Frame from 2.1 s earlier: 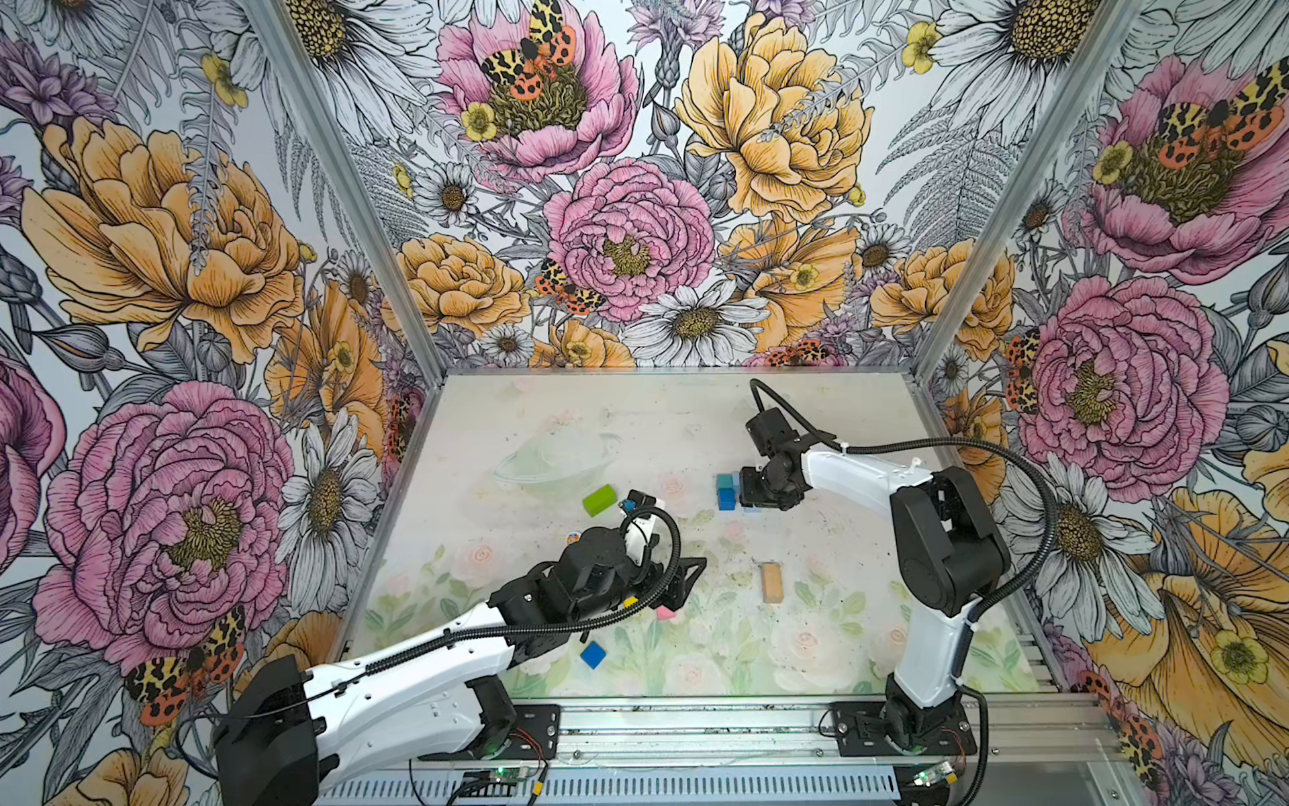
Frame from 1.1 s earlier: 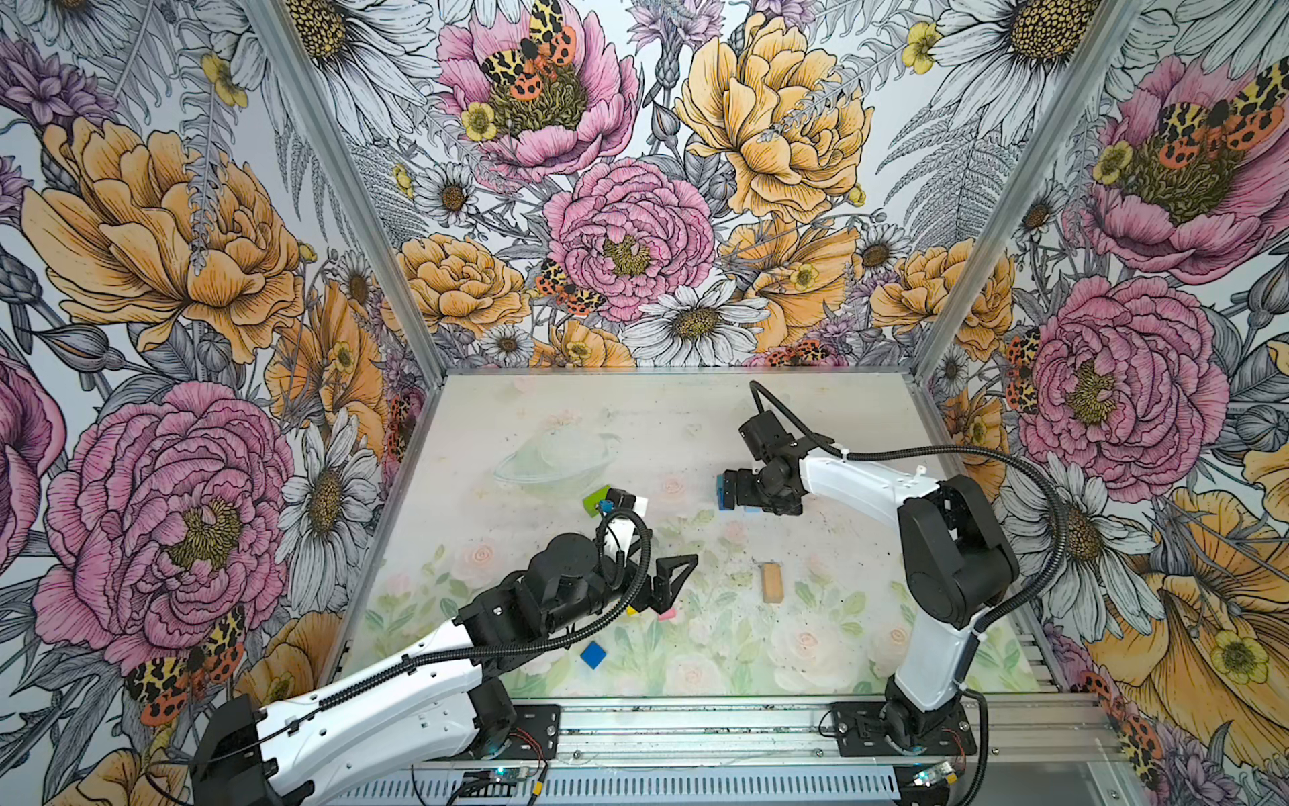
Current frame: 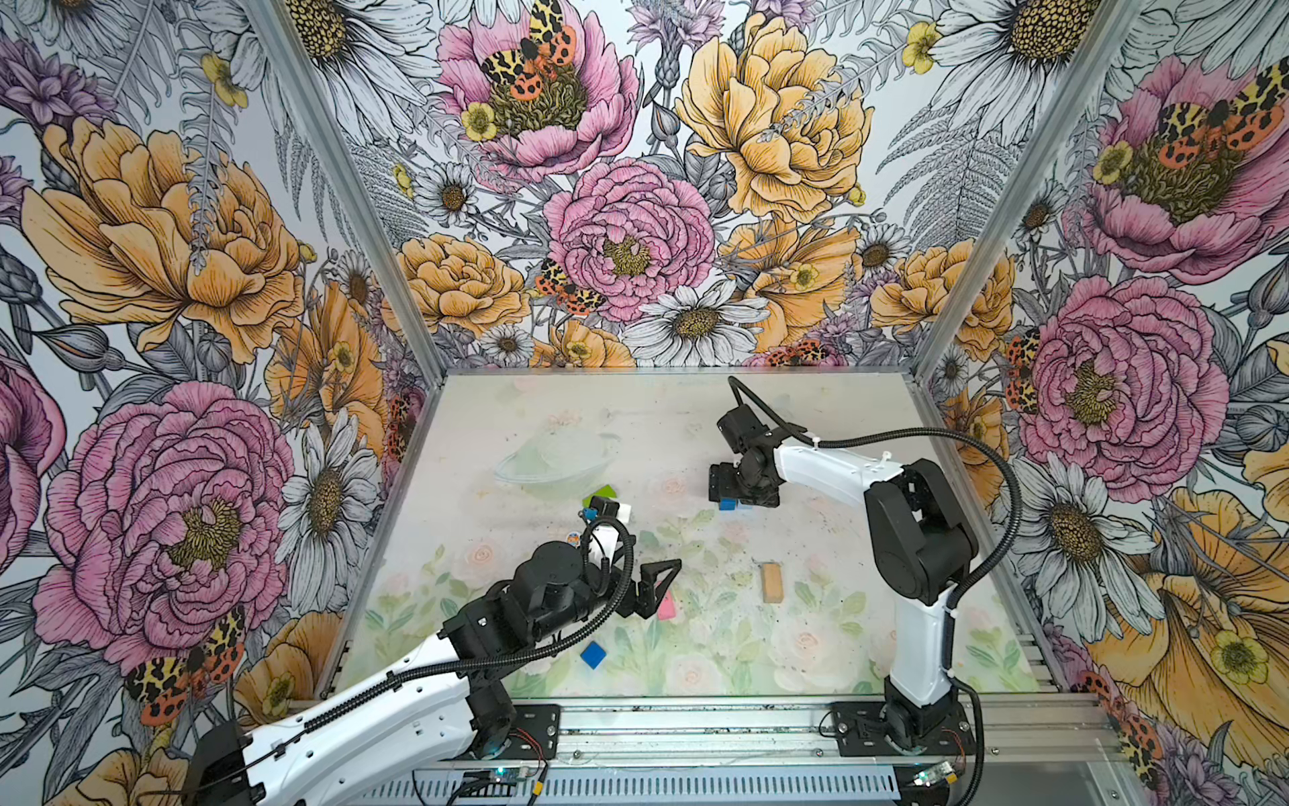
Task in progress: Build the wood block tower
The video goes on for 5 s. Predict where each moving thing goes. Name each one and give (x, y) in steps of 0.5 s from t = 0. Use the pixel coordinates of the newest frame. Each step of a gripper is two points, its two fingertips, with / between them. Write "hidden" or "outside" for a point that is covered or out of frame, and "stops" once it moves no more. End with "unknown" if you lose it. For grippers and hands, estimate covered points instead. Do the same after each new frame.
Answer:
robot's left gripper: (636, 540)/(679, 564) (633, 541)/(676, 565) (629, 541)/(672, 566) (633, 555)/(672, 577) (641, 574)/(683, 599) (650, 553)/(699, 572) (616, 528)/(665, 533) (594, 536)/(640, 536) (602, 545)/(647, 549) (627, 548)/(670, 559) (634, 542)/(677, 555)
robot's right gripper: (713, 496)/(753, 499) (720, 498)/(751, 501) (715, 488)/(759, 491) (751, 509)/(799, 512) (778, 541)/(826, 545) (770, 546)/(816, 549) (762, 542)/(806, 545) (763, 563)/(796, 564) (764, 580)/(789, 581) (768, 584)/(784, 584) (748, 544)/(765, 545)

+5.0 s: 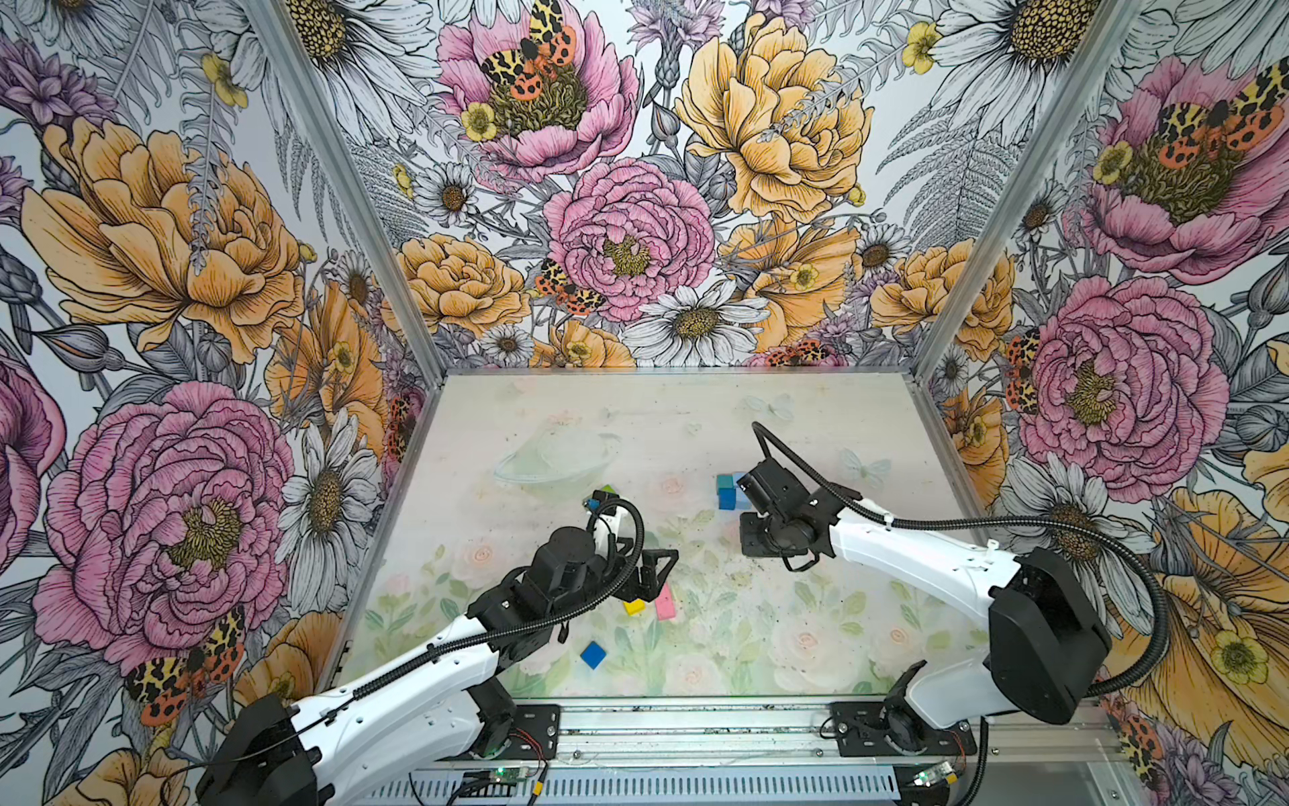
robot's left gripper: (634, 542)/(677, 555) (631, 540)/(674, 552) (625, 535)/(668, 546) (621, 532)/(664, 542) (618, 529)/(661, 538) (618, 530)/(660, 538) (618, 531)/(660, 538) (618, 530)/(660, 538) (617, 530)/(659, 537) (614, 527)/(655, 535) (614, 546)/(654, 556)
robot's right gripper: (747, 540)/(763, 540) (729, 484)/(745, 483) (724, 485)/(739, 484) (721, 486)/(736, 485) (720, 485)/(735, 484) (723, 485)/(738, 484) (722, 485)/(737, 484) (722, 484)/(737, 483) (719, 483)/(739, 481) (723, 474)/(749, 473) (745, 503)/(778, 501)

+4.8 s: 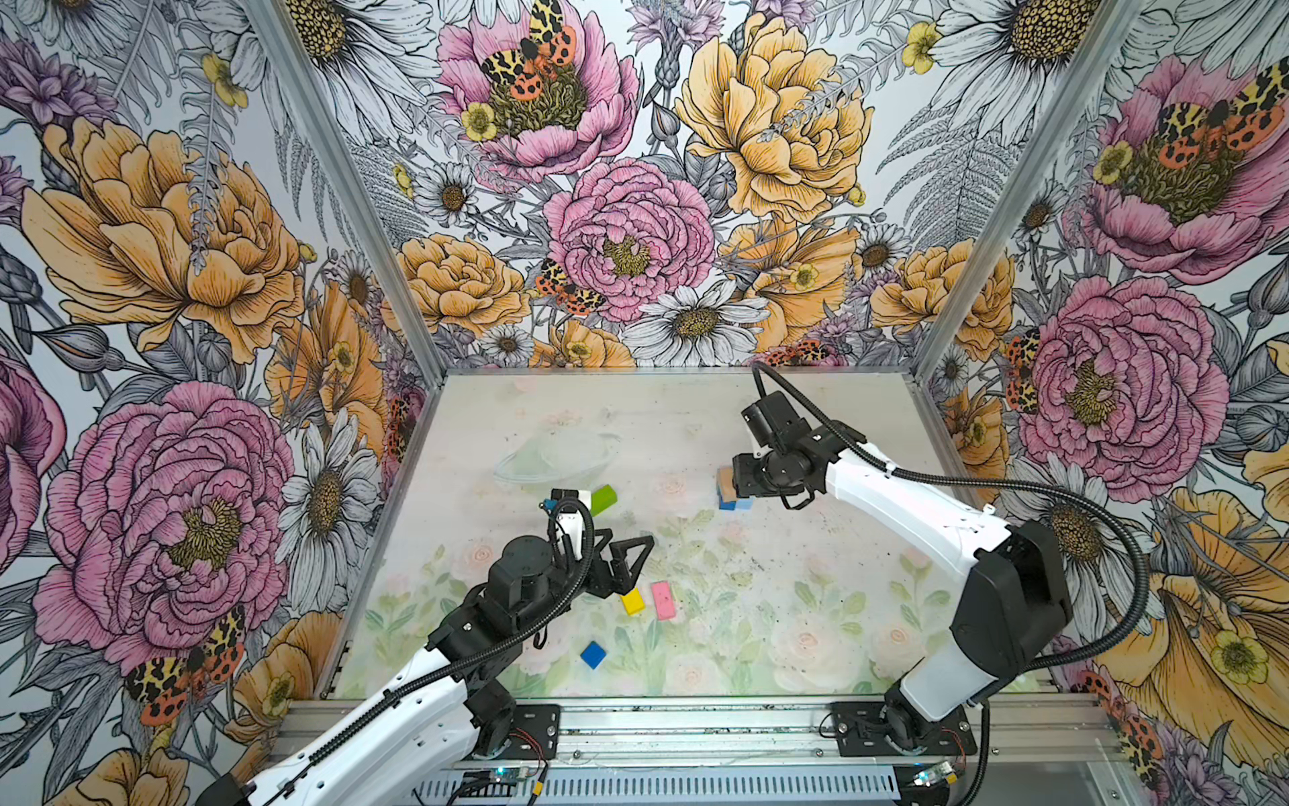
robot's left gripper: (613, 533)/(652, 542) (624, 562)/(666, 574) (652, 575)/(700, 595) (653, 566)/(706, 585) (636, 559)/(689, 577) (618, 552)/(671, 567) (549, 526)/(600, 515) (569, 520)/(617, 519) (577, 506)/(620, 511) stops
robot's right gripper: (734, 484)/(763, 482) (764, 524)/(805, 523) (779, 543)/(824, 542) (780, 544)/(826, 543) (776, 538)/(822, 537) (764, 519)/(809, 518) (746, 515)/(792, 514) (742, 515)/(794, 512) (758, 507)/(808, 508) (765, 508)/(815, 509) (768, 512)/(818, 512)

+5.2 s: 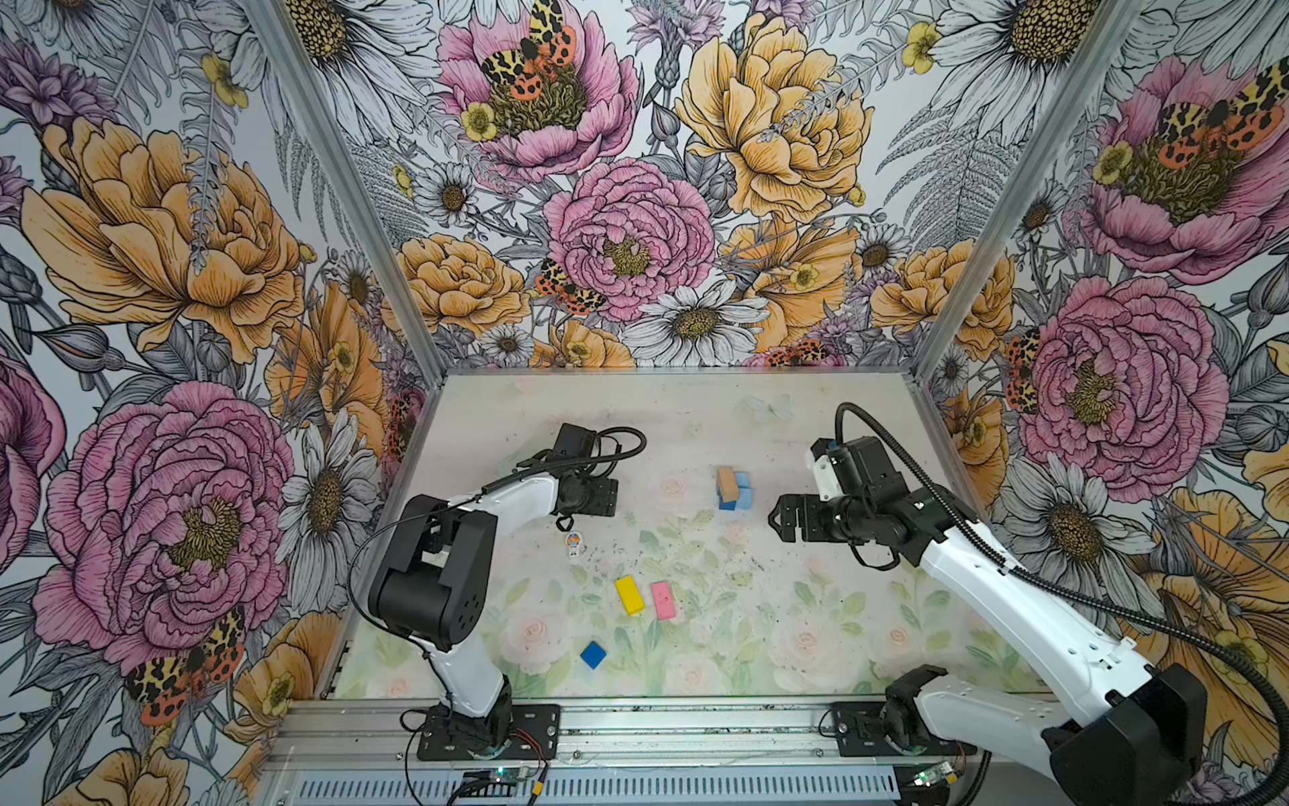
robot's left gripper: (579, 498)/(615, 502) (601, 509)/(631, 514) (613, 504)/(644, 509) (615, 495)/(647, 497) (607, 502)/(638, 503) (607, 480)/(640, 481) (569, 534)/(605, 531) (560, 558)/(598, 549) (558, 570)/(595, 559) stops
robot's right gripper: (771, 520)/(821, 520) (774, 520)/(824, 520) (779, 526)/(830, 526) (784, 533)/(836, 533) (784, 534)/(836, 534) (782, 536)/(832, 536) (723, 494)/(753, 488) (649, 484)/(676, 474) (612, 488)/(640, 475) (611, 493)/(632, 482) (619, 488)/(632, 482)

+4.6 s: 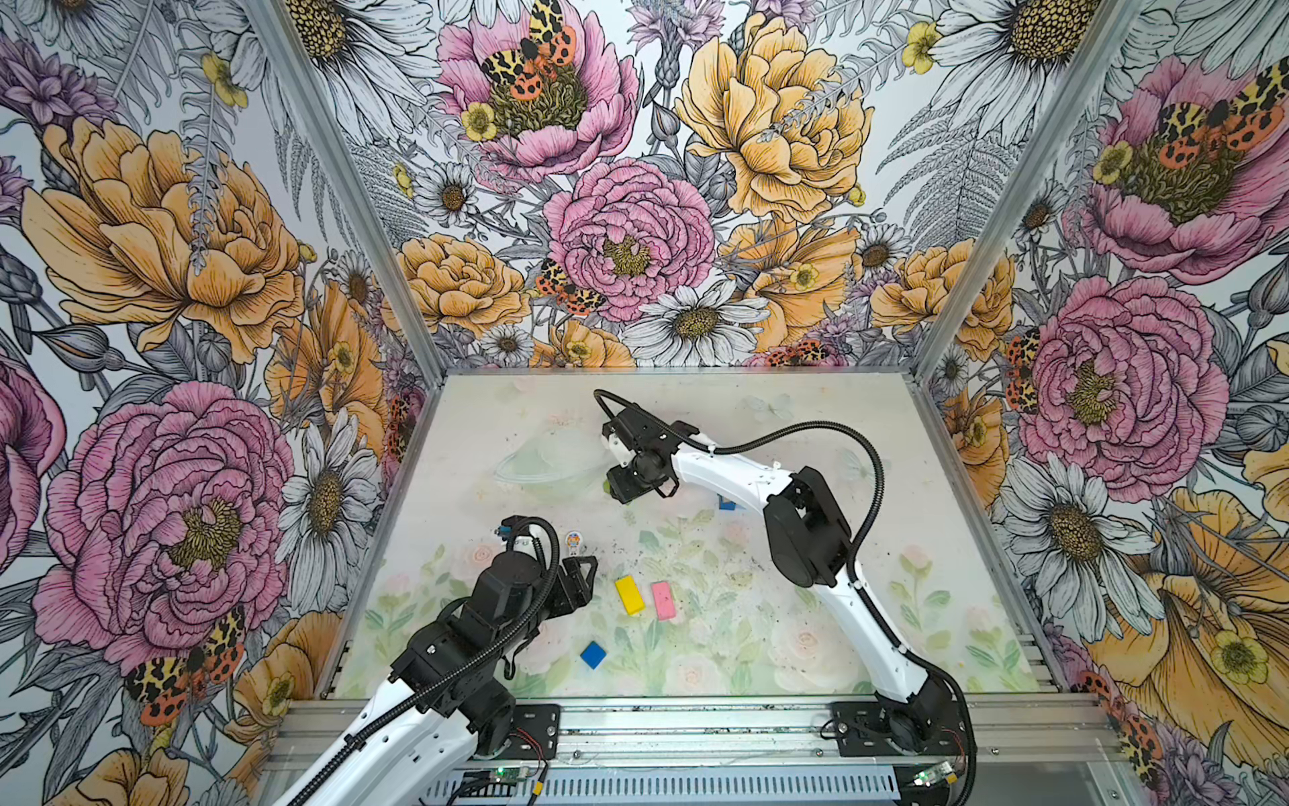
green rectangular block: (618, 488) hidden hidden hidden (715, 439) hidden hidden (751, 484) stops
robot's left gripper: (559, 573)/(596, 562) (558, 573)/(596, 562) (558, 572)/(596, 561) (562, 564)/(601, 554) (582, 554)/(621, 547) (619, 554)/(658, 553) (647, 542)/(687, 541) stops
robot's right gripper: (613, 493)/(631, 484) (620, 488)/(632, 481) (627, 488)/(640, 483) (654, 450)/(668, 446) (722, 450)/(738, 448) (759, 476)/(774, 474) (755, 478)/(770, 478) (748, 486)/(763, 486) stops

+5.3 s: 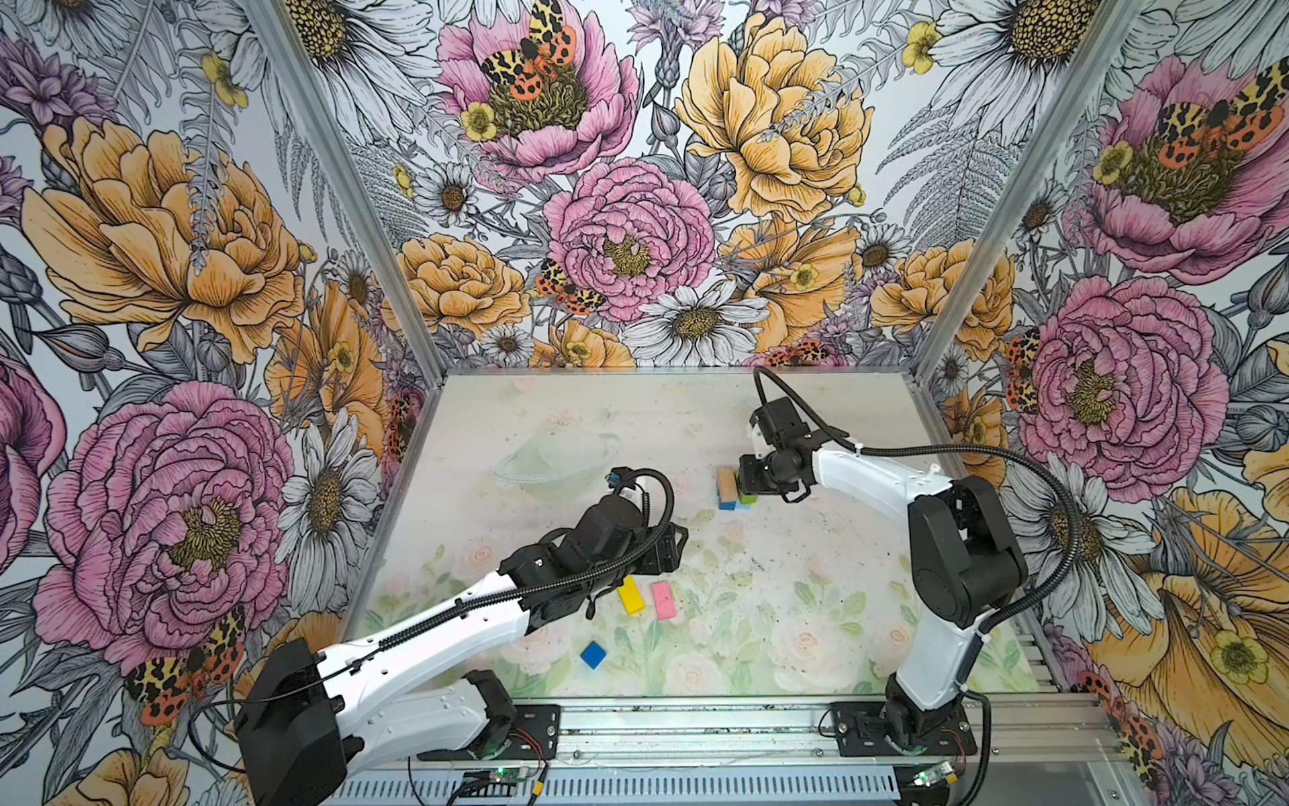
robot's left gripper: (647, 534)/(686, 534) (647, 534)/(686, 534) (648, 535)/(687, 535) (656, 542)/(703, 556) (660, 540)/(705, 564) (638, 535)/(683, 555) (630, 534)/(675, 553) (628, 535)/(673, 554) (627, 551)/(669, 568) (611, 611)/(654, 619) (595, 611)/(641, 612)
robot's right gripper: (739, 483)/(756, 484) (737, 483)/(759, 483) (741, 473)/(767, 474) (730, 470)/(771, 471) (718, 483)/(765, 483) (721, 483)/(759, 484) (723, 482)/(750, 482) (719, 482)/(754, 483) (724, 469)/(766, 470) (718, 559)/(761, 552) (693, 583)/(728, 575)

